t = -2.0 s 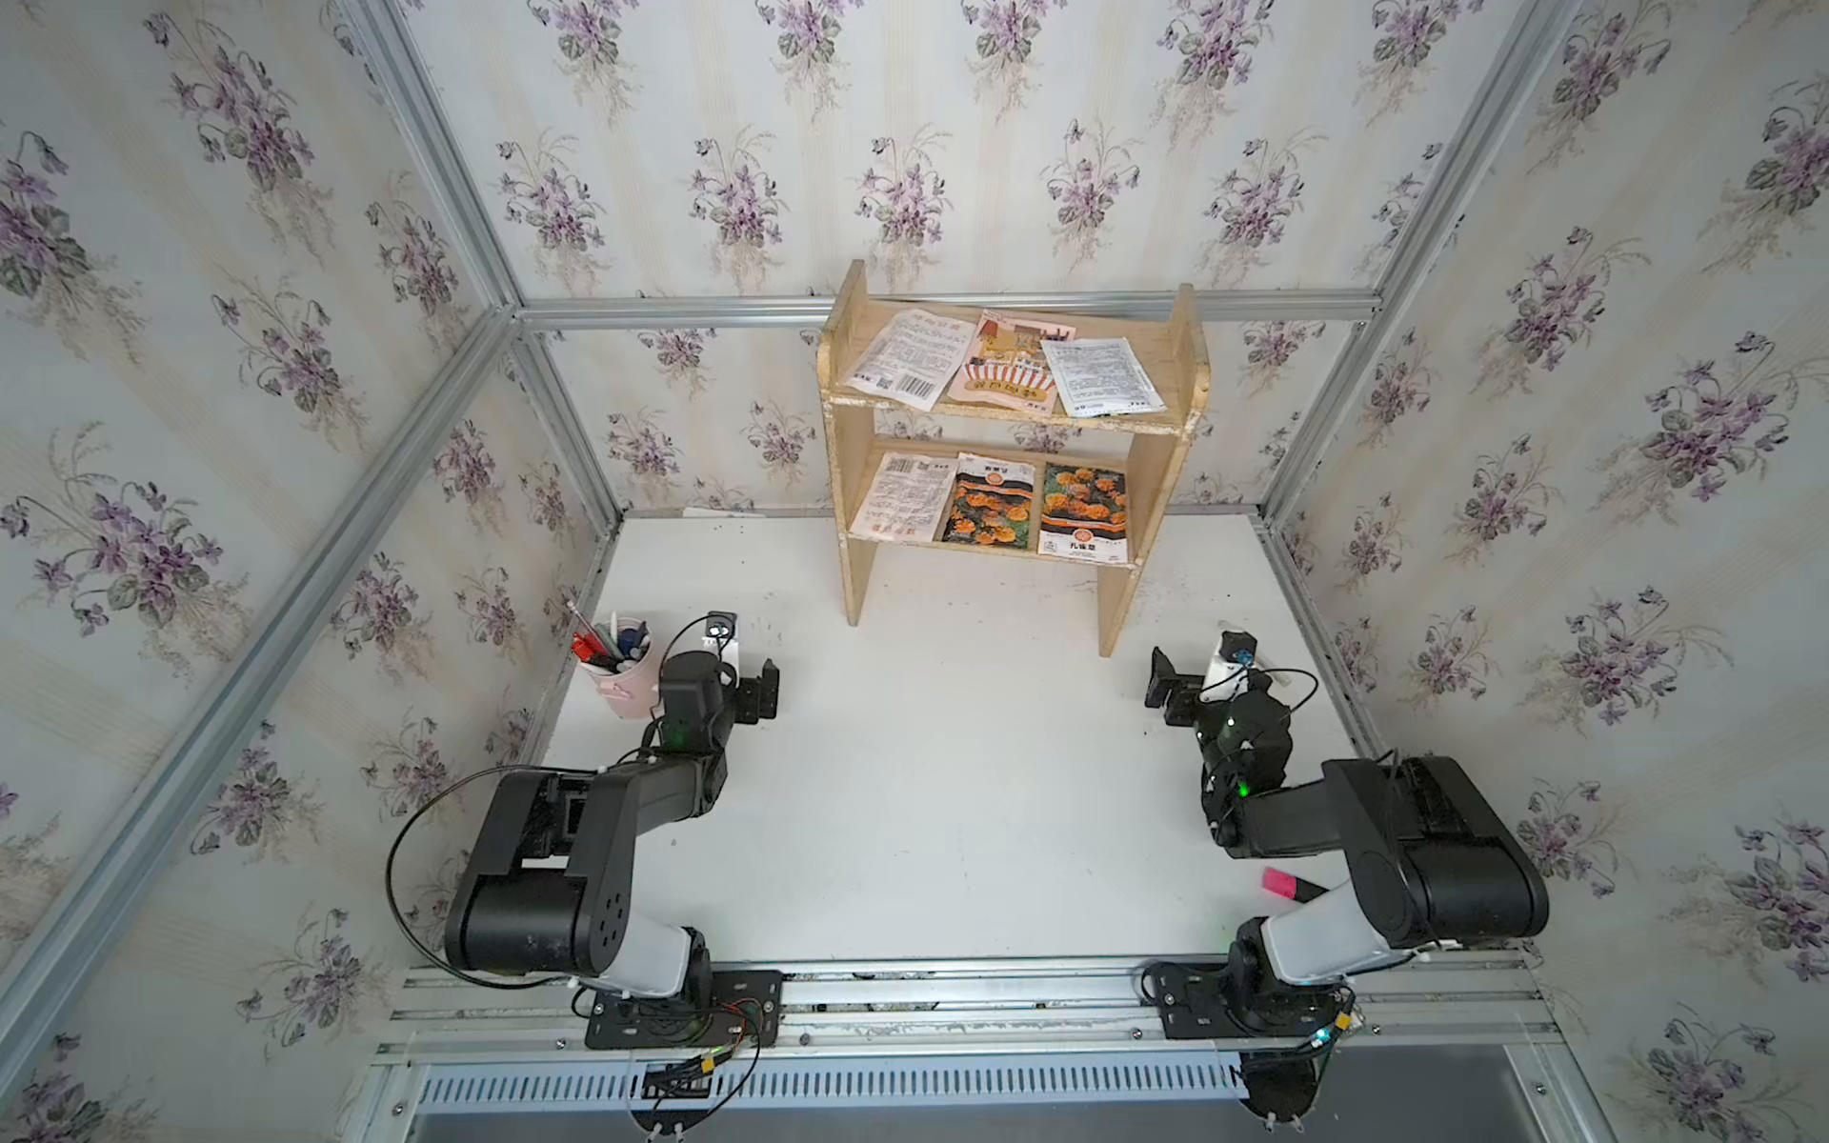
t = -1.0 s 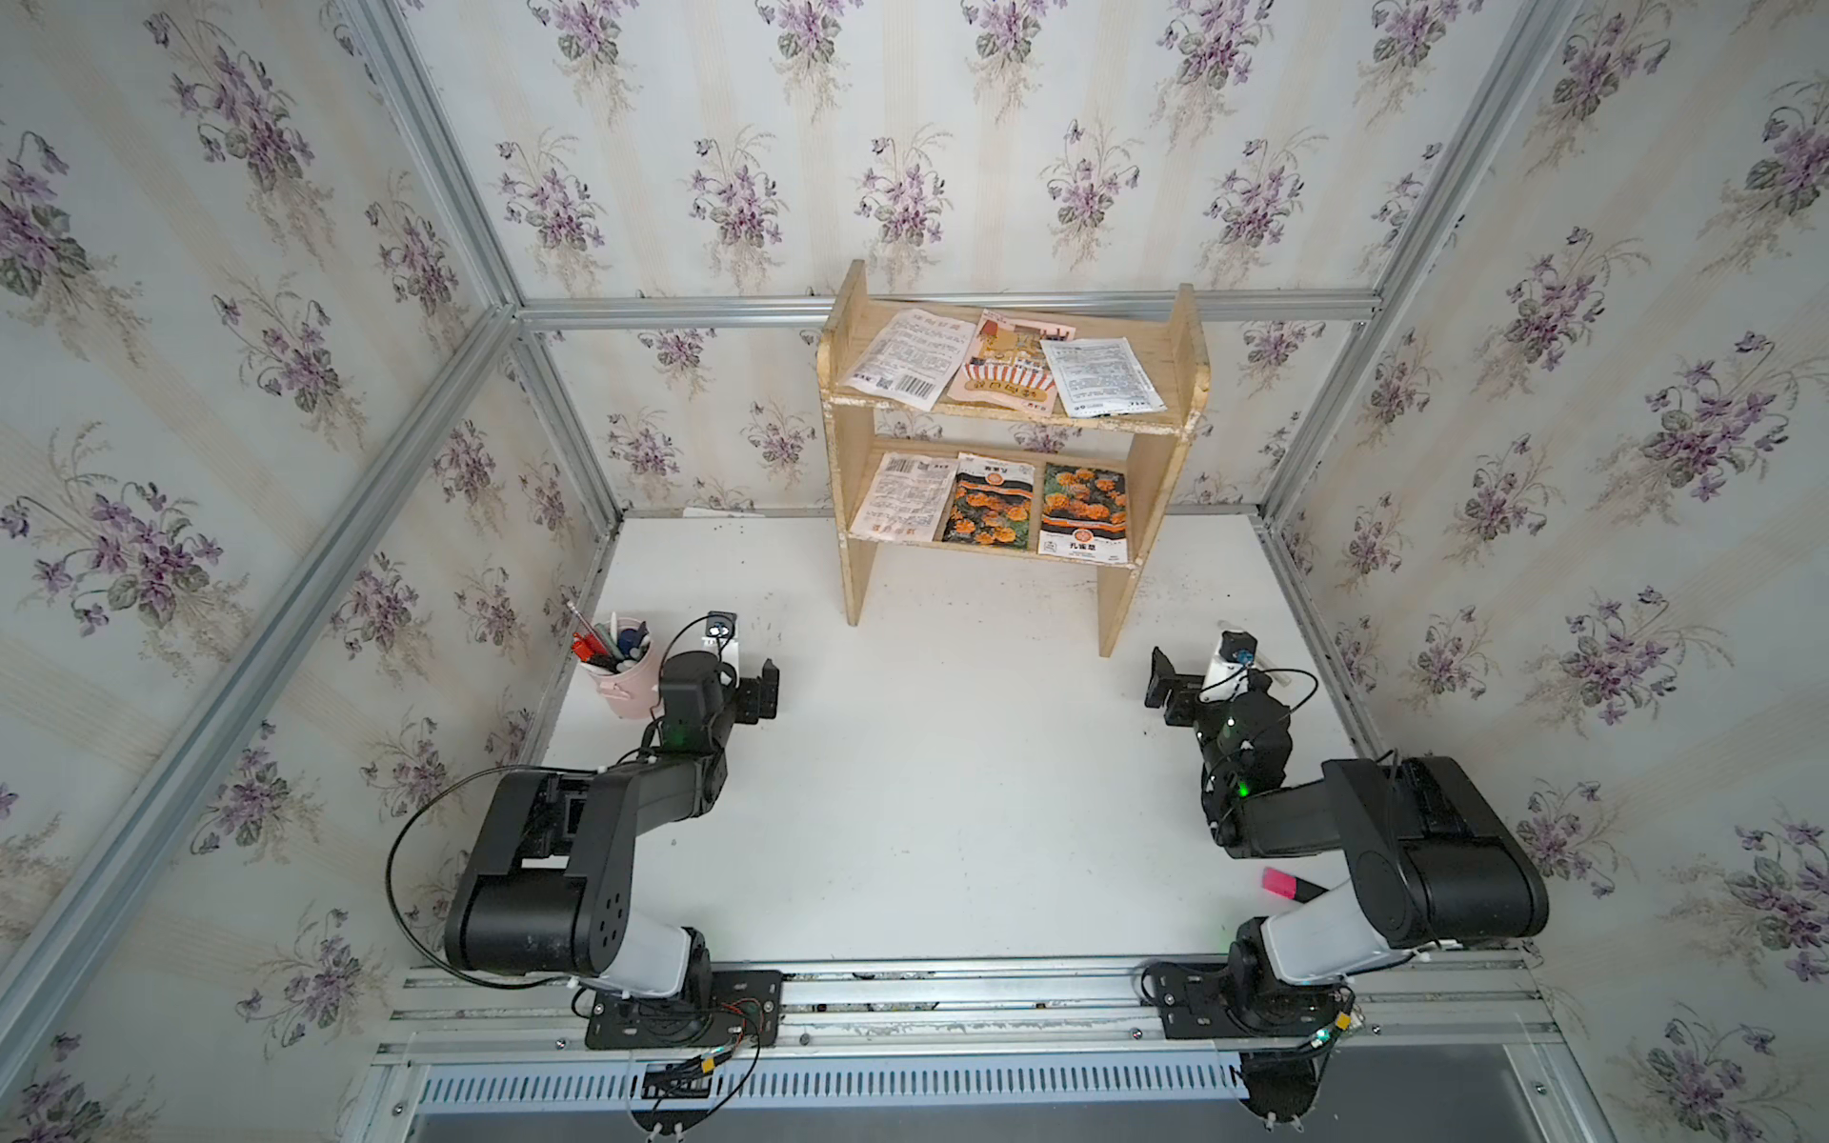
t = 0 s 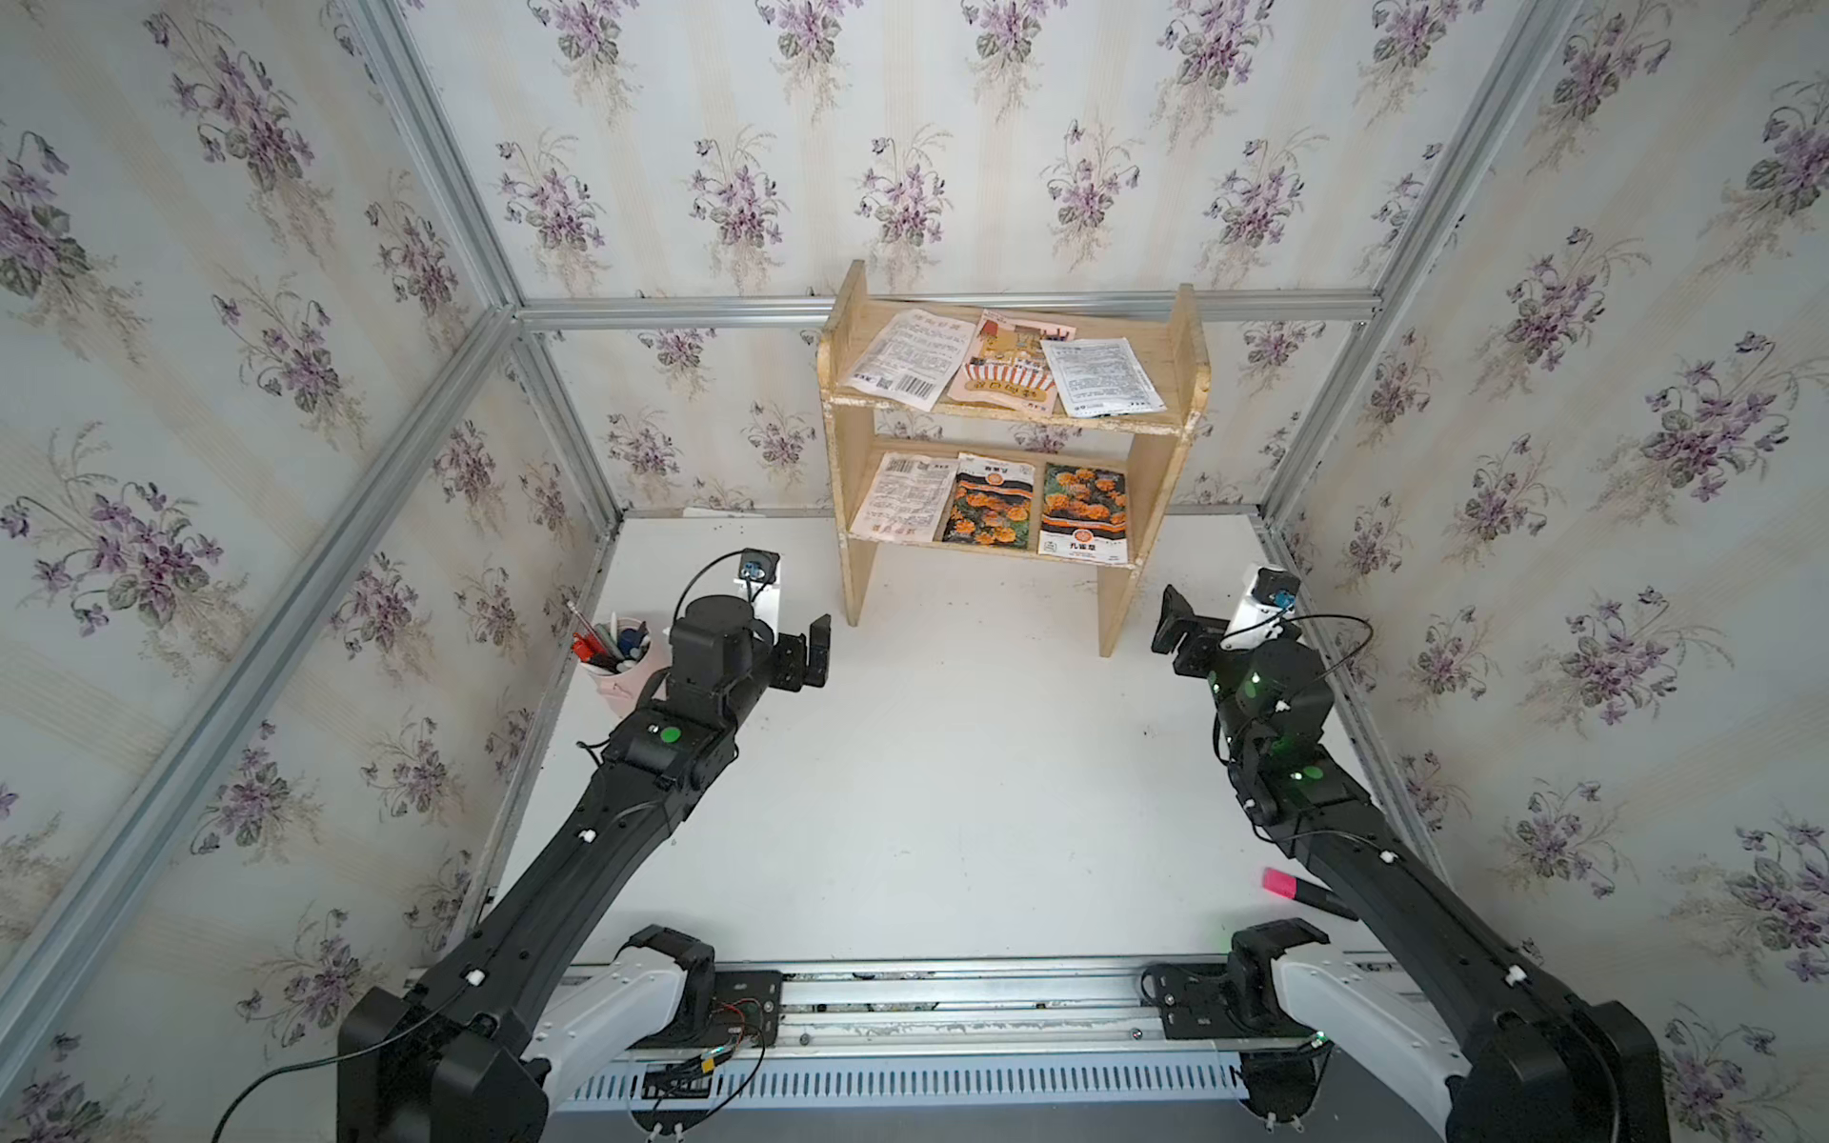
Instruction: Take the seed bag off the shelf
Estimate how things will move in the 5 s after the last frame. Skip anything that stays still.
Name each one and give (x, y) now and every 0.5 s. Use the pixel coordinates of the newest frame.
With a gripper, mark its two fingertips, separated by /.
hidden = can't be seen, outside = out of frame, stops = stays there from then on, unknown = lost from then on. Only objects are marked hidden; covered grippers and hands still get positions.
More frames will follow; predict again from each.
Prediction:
robot's left gripper: (750, 606)/(827, 621) (808, 639)/(878, 654) (827, 639)/(892, 650) (828, 649)/(891, 660) (824, 658)/(886, 672) (818, 661)/(881, 674) (813, 660)/(877, 672) (807, 663)/(873, 674) stops
robot's right gripper: (1169, 588)/(1247, 600) (1163, 530)/(1242, 530) (1138, 499)/(1216, 485) (1125, 454)/(1168, 478) (1111, 425)/(1125, 454) (1078, 412)/(1087, 439) (1073, 413)/(1081, 437) (1080, 416)/(1086, 436) (1086, 413)/(1091, 431) stops

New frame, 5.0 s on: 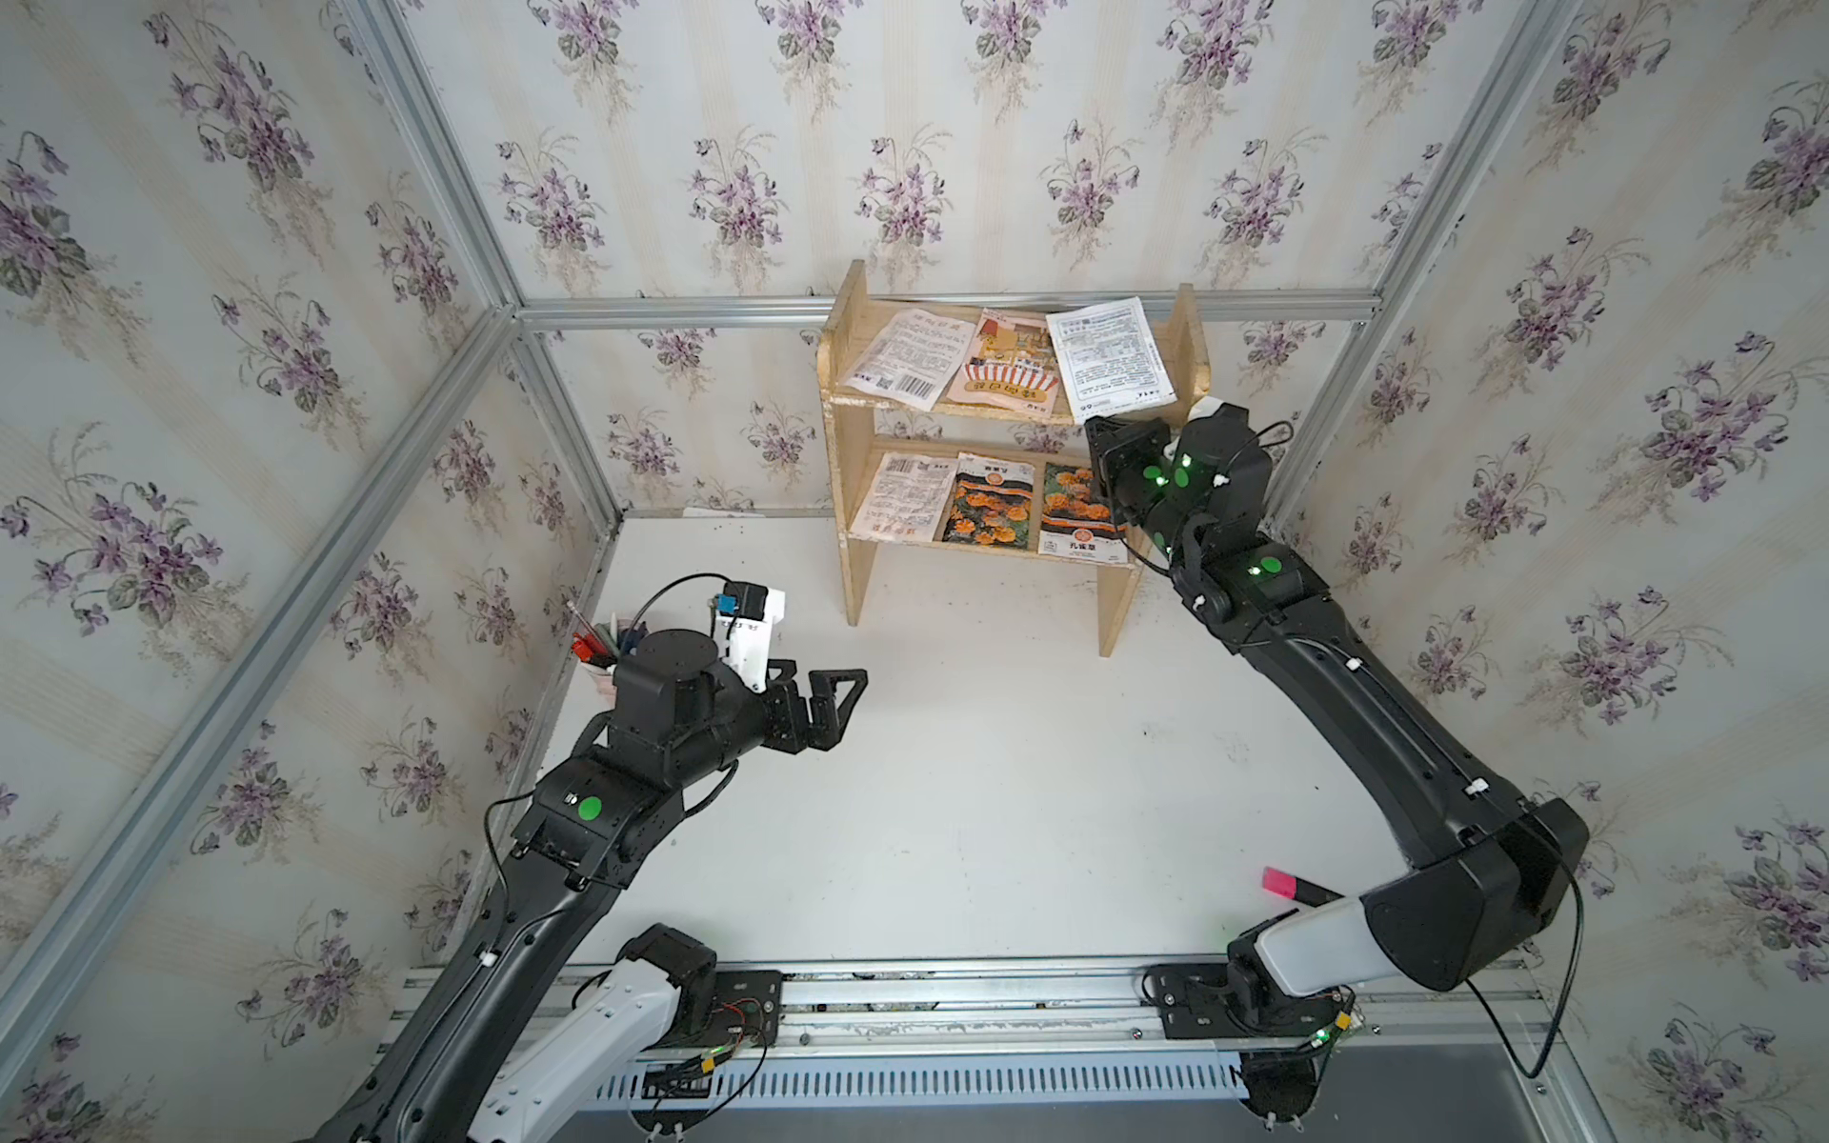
white seed bag with printed text: (1109, 360) (1123, 379) (1125, 386) (1125, 388) (1135, 383) (1145, 395) (1092, 489) (990, 571) (994, 571) (1011, 598) (1017, 654)
robot's left gripper: (797, 666)/(865, 678) (806, 665)/(872, 674) (812, 659)/(875, 668) (810, 662)/(874, 671) (813, 663)/(876, 671) (835, 650)/(890, 657) (918, 615)/(952, 617) (962, 592)/(988, 598) (974, 592)/(978, 592) (987, 604)/(988, 605) (989, 678)/(990, 680)
robot's right gripper: (1092, 420)/(1093, 423) (1107, 429)/(1107, 432) (1108, 420)/(1112, 440) (1107, 413)/(1110, 430) (1120, 418)/(1120, 422) (1134, 435)/(1135, 437) (1091, 560)/(1092, 560) (1005, 639)/(1006, 638) (1013, 634)/(1015, 633) (1029, 630)/(1044, 619) (1031, 659)/(1046, 642)

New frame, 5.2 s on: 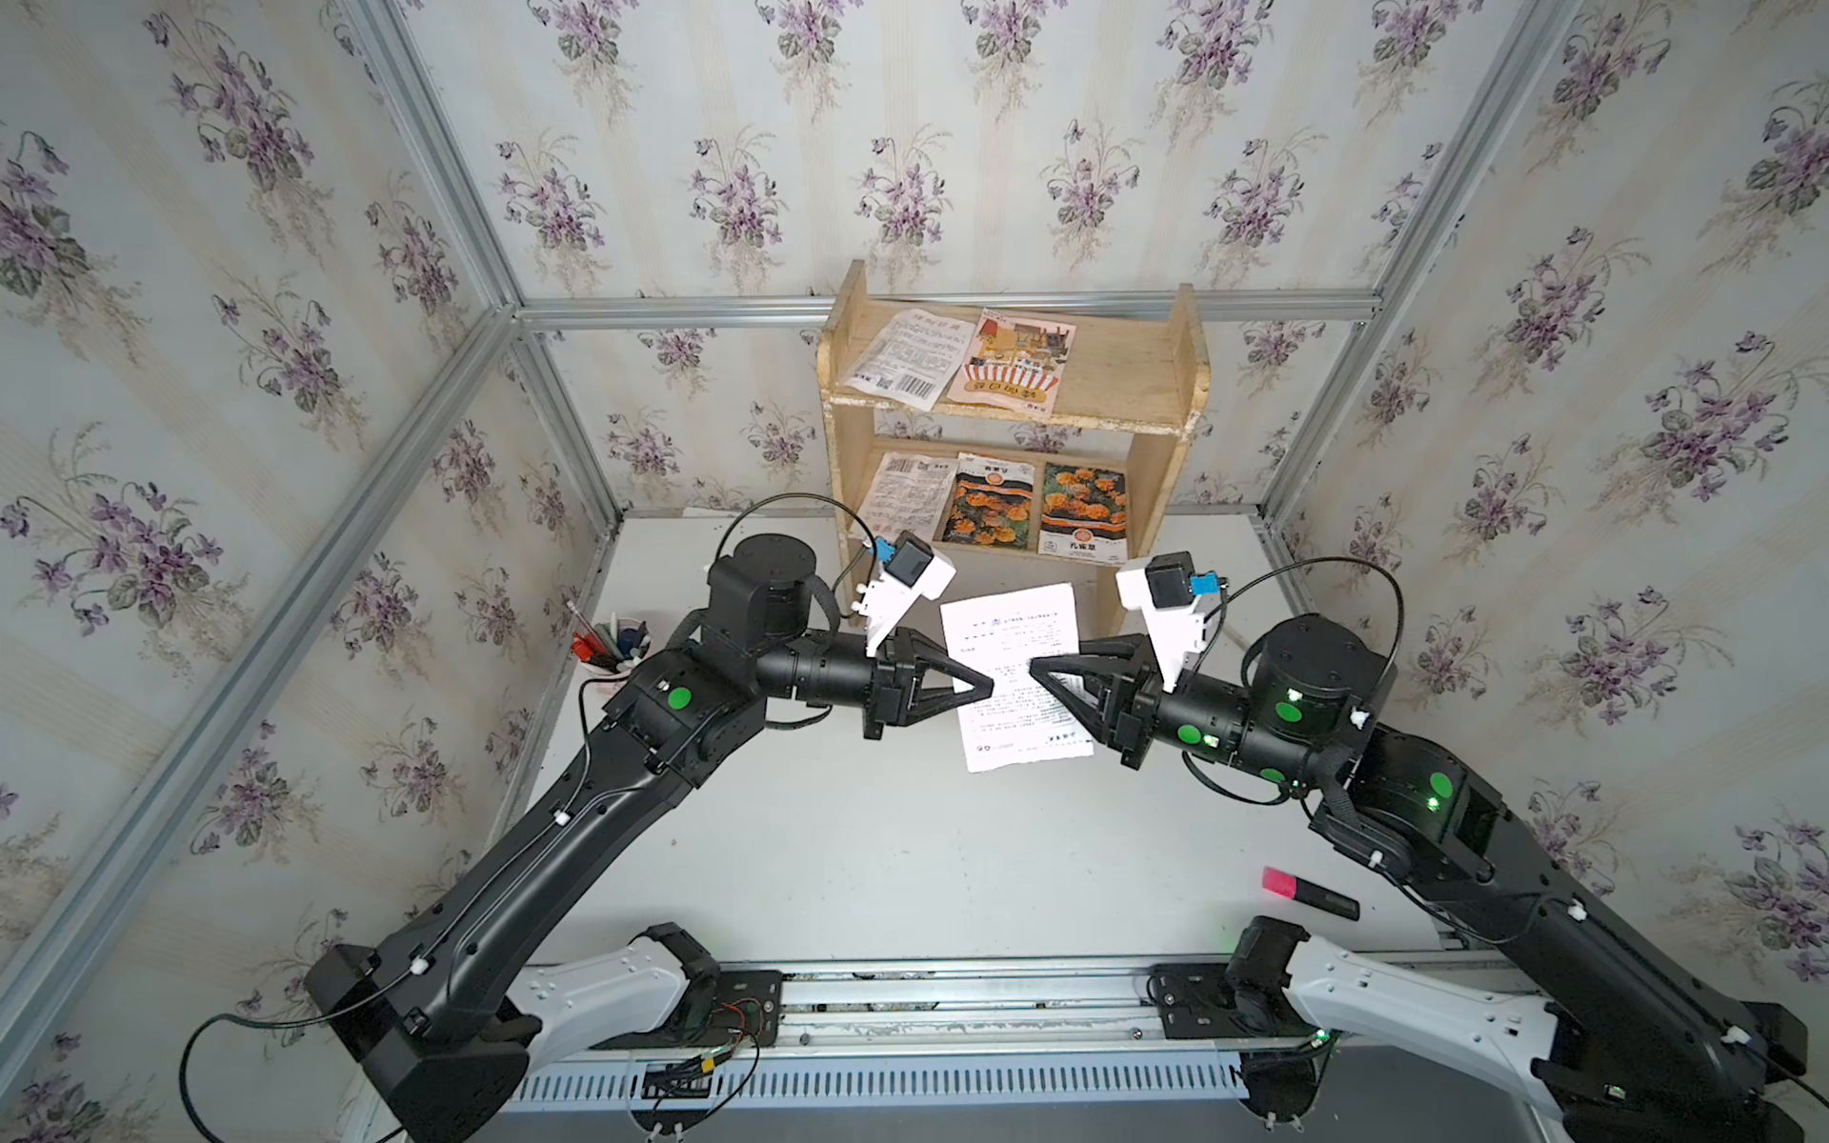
white seed bag with printed text: (1017, 677) (1012, 680) (1052, 674) (1060, 685) (1061, 686) (1070, 703) stops
robot's left gripper: (989, 685)/(989, 687) (974, 649)/(997, 679) (920, 657)/(971, 697) (863, 678)/(920, 728) (863, 693)/(918, 741) (859, 700)/(914, 750) (860, 702)/(914, 750) (866, 700)/(920, 748) (885, 669)/(941, 709) (883, 663)/(941, 698) (882, 656)/(943, 689)
robot's right gripper: (1032, 667)/(1044, 653) (1029, 668)/(1031, 666) (1065, 663)/(1067, 662) (1070, 674)/(1072, 674) (1068, 673)/(1070, 673) (1076, 694)/(1079, 694) (1085, 687)/(1103, 689) (1085, 677)/(1109, 679) (1055, 641)/(1080, 638) (1020, 511)/(1063, 500) (980, 390)/(1060, 378)

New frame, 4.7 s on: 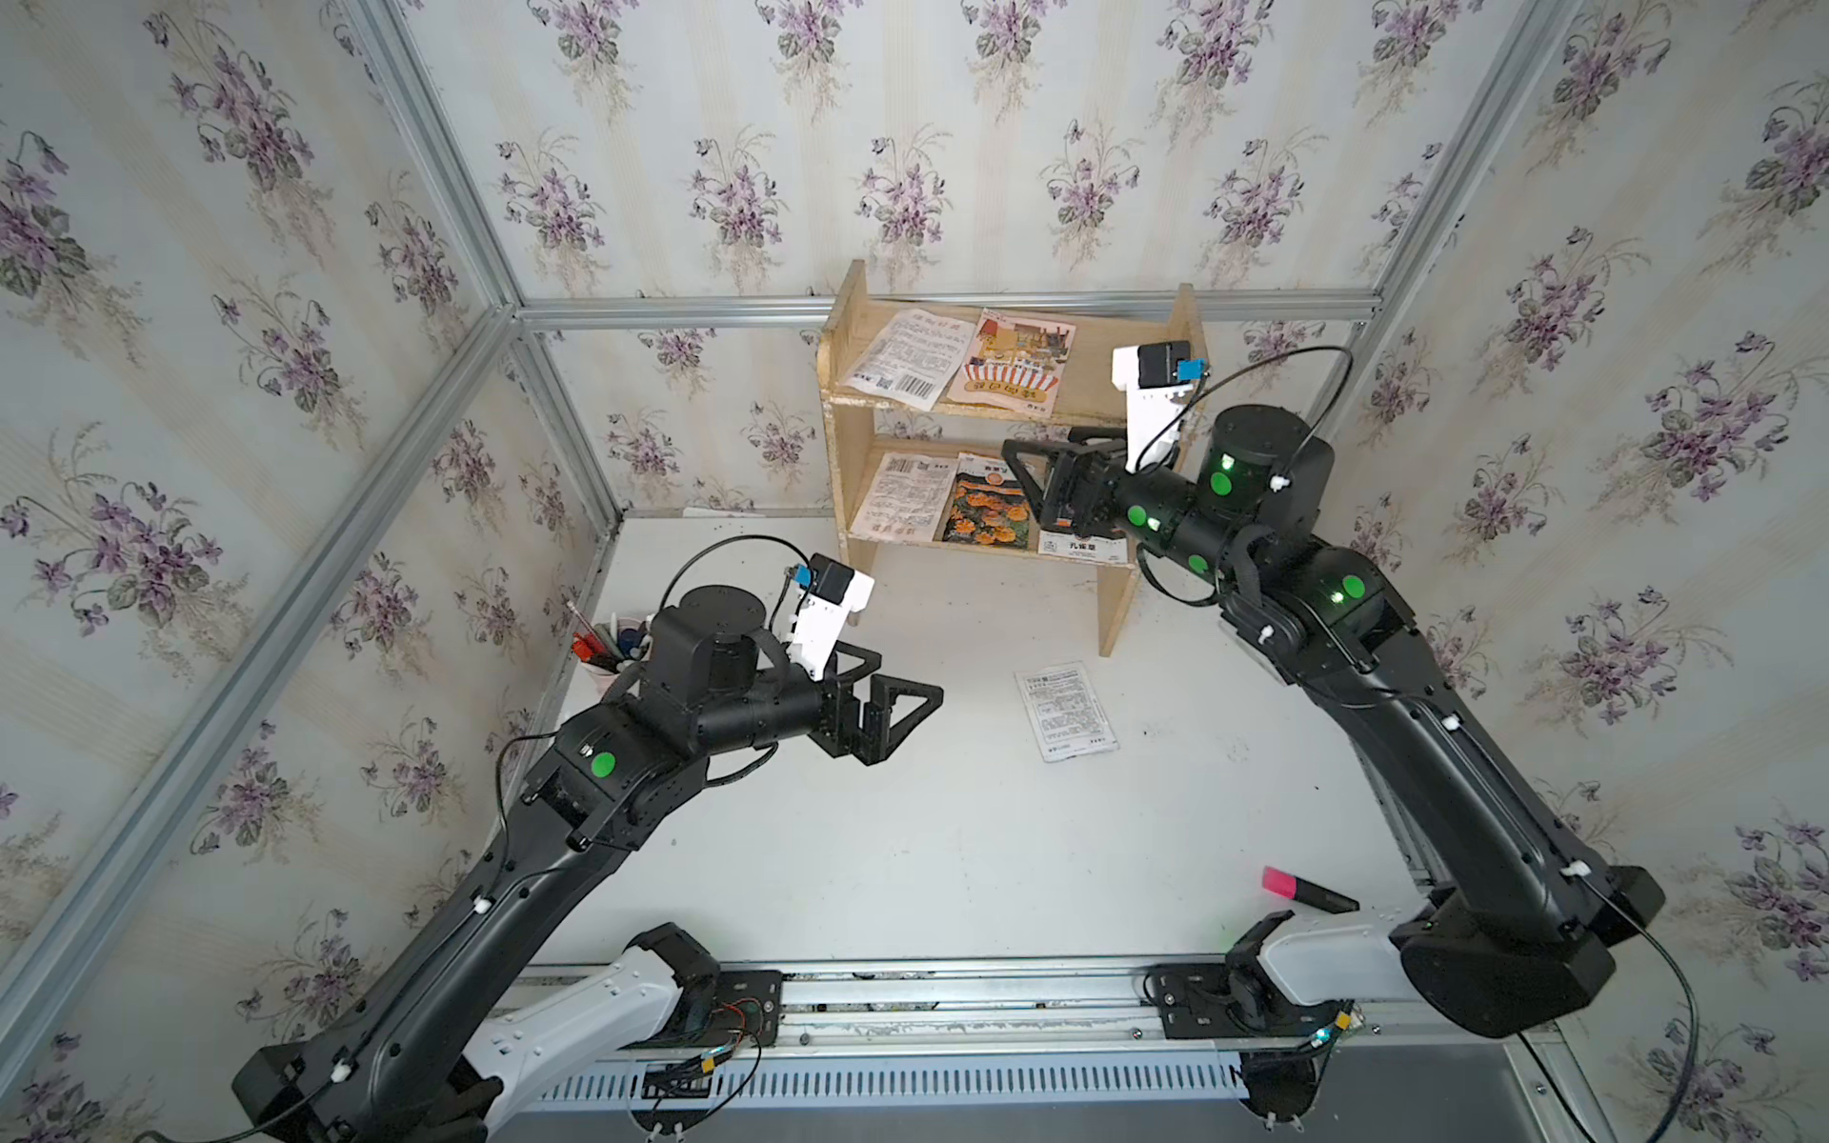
robot's right gripper: (1006, 446)/(1070, 433) (983, 373)/(1064, 365) (982, 360)/(1062, 350) (976, 375)/(1053, 356) (998, 394)/(1075, 368) (1030, 367)/(1115, 343) (1084, 407)/(1146, 428) (1114, 422)/(1134, 451) (1080, 418)/(1092, 441) (1057, 414)/(1066, 433) (1059, 412)/(1065, 422)

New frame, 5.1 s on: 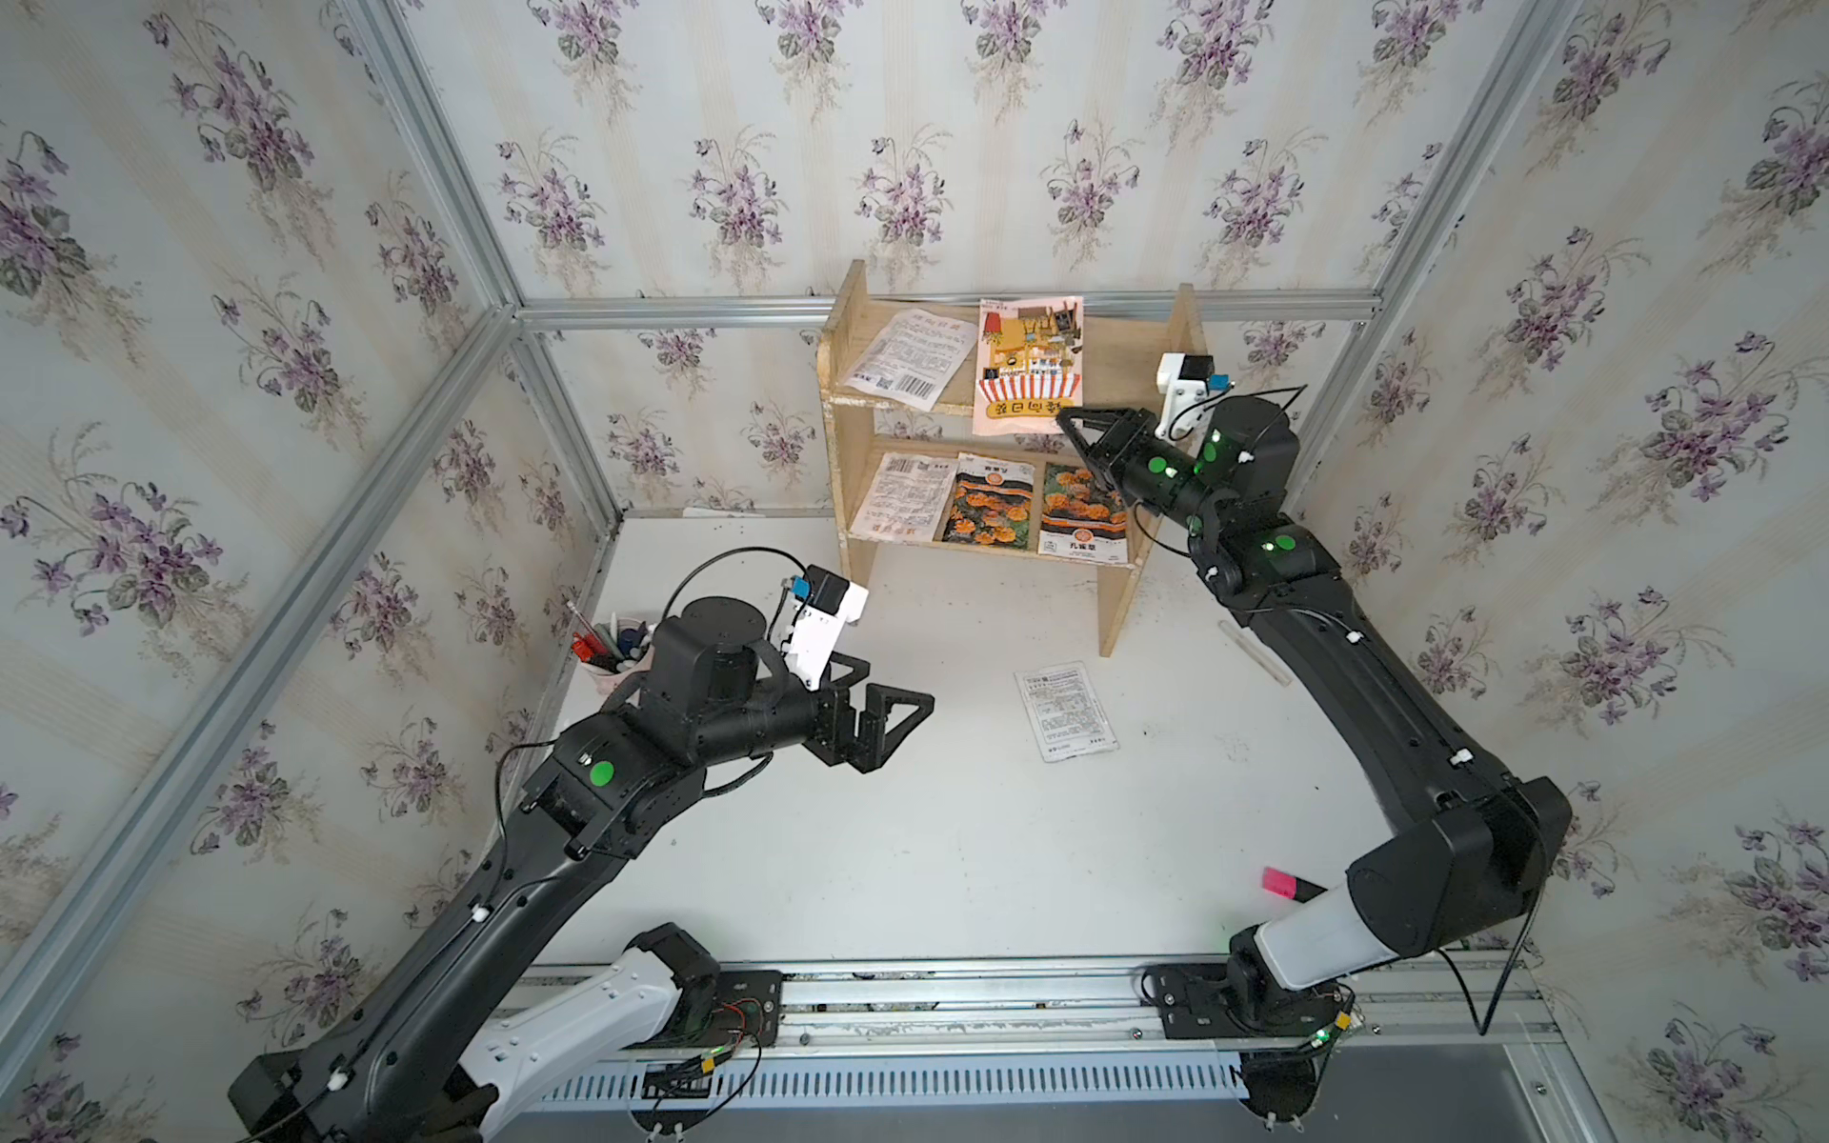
orange seed bag with red and white stripes: (1029, 366) (1043, 398) (1017, 471) (966, 525) (947, 551) (951, 556) (968, 614) (972, 670) (975, 683) (978, 696) (980, 701)
robot's left gripper: (870, 668)/(931, 704) (875, 651)/(935, 683) (906, 610)/(954, 636) (921, 584)/(956, 606) (926, 590)/(932, 594) (926, 594)/(928, 594) (945, 642)/(946, 643) (953, 693)/(955, 694) (958, 717)/(960, 717) stops
robot's right gripper: (1062, 413)/(1065, 419) (1087, 432)/(1088, 433) (1074, 536)/(1075, 536) (1028, 601)/(1029, 600) (1028, 610)/(1028, 609) (1026, 616)/(1028, 610) (1062, 643)/(1102, 623) (1073, 708)/(1127, 696) (1082, 726)/(1140, 717) stops

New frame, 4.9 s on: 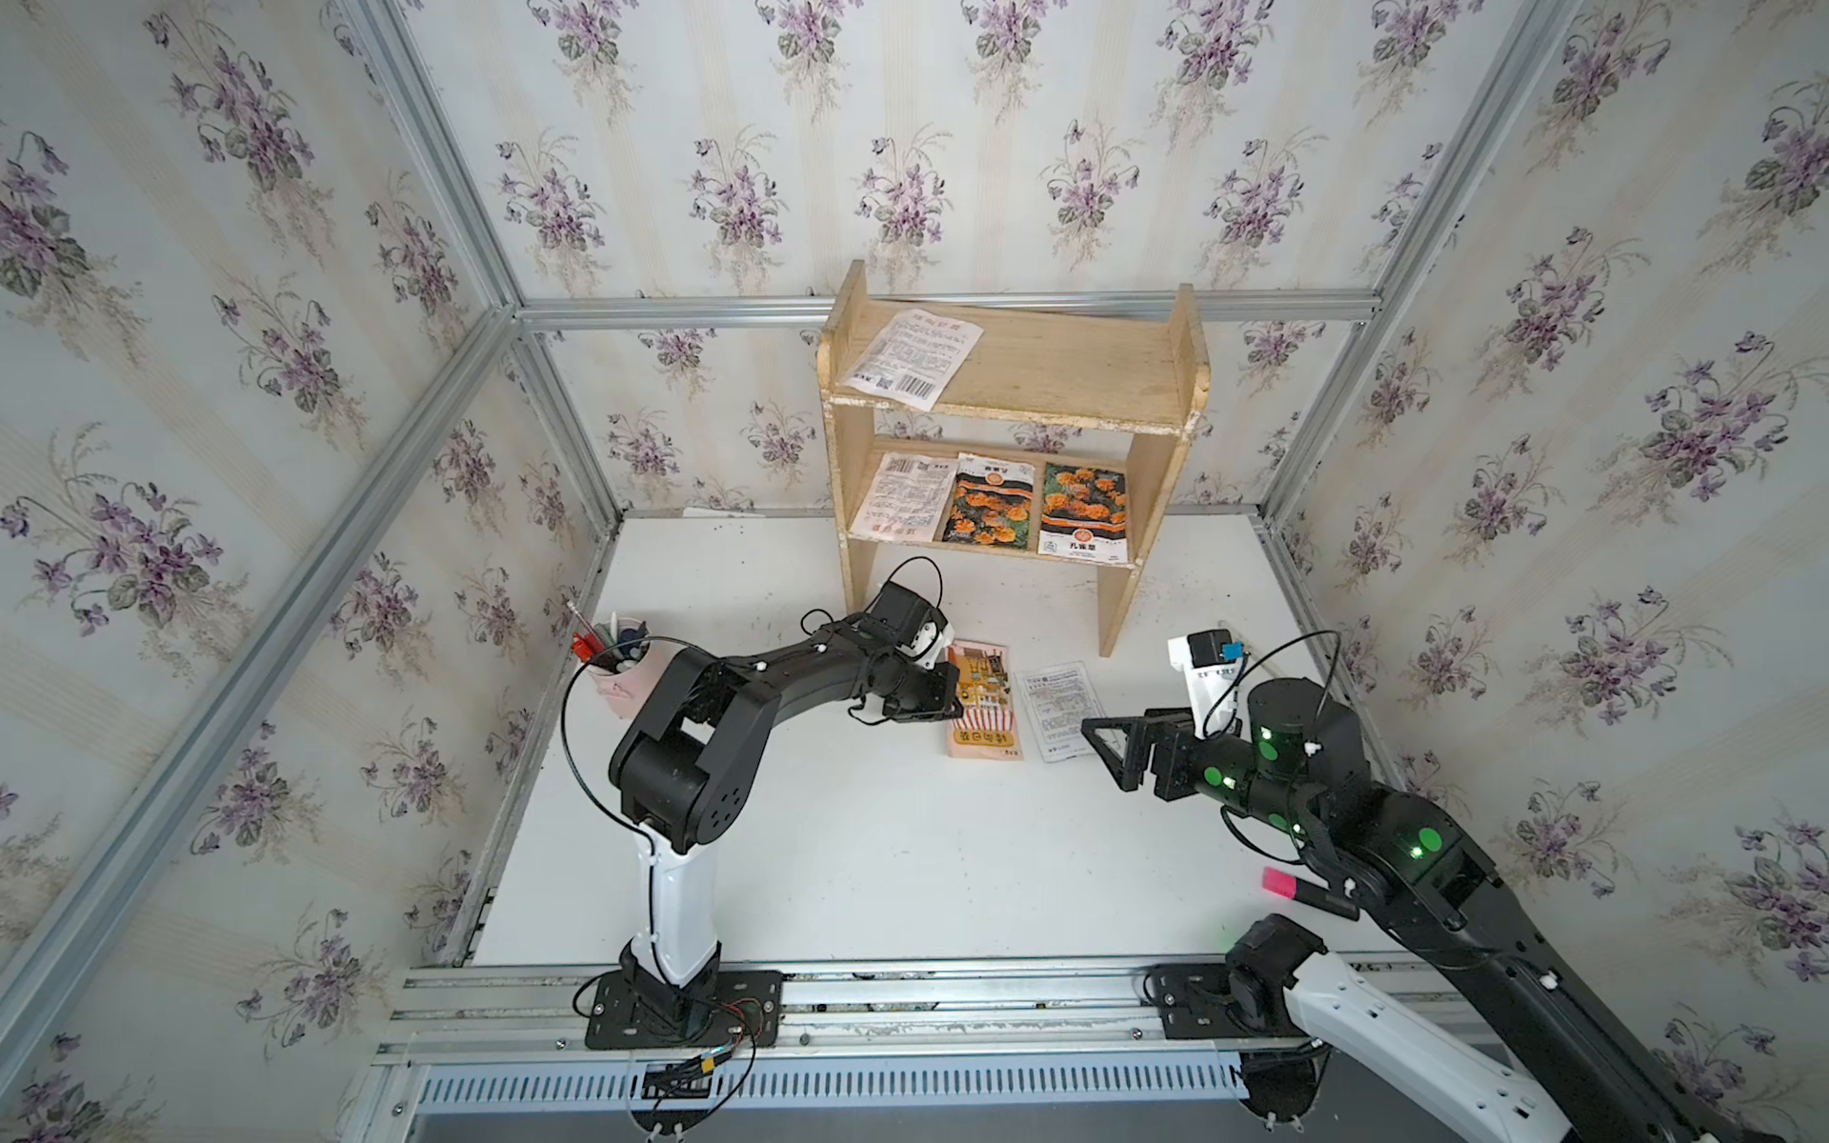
robot's left gripper: (960, 713)/(962, 713) (947, 713)/(964, 713) (913, 701)/(959, 701) (903, 692)/(958, 698) (851, 670)/(917, 690) (833, 537)/(911, 567) (880, 424)/(961, 454) (899, 362)/(980, 393) (876, 346)/(957, 369) (876, 357)/(951, 374) (885, 365)/(959, 381)
robot's right gripper: (1084, 726)/(1144, 716) (1090, 727)/(1151, 718) (1093, 728)/(1154, 719) (1078, 714)/(1136, 703) (1038, 597)/(1101, 589) (1027, 568)/(1089, 549) (1044, 590)/(1103, 562) (1057, 588)/(1119, 561) stops

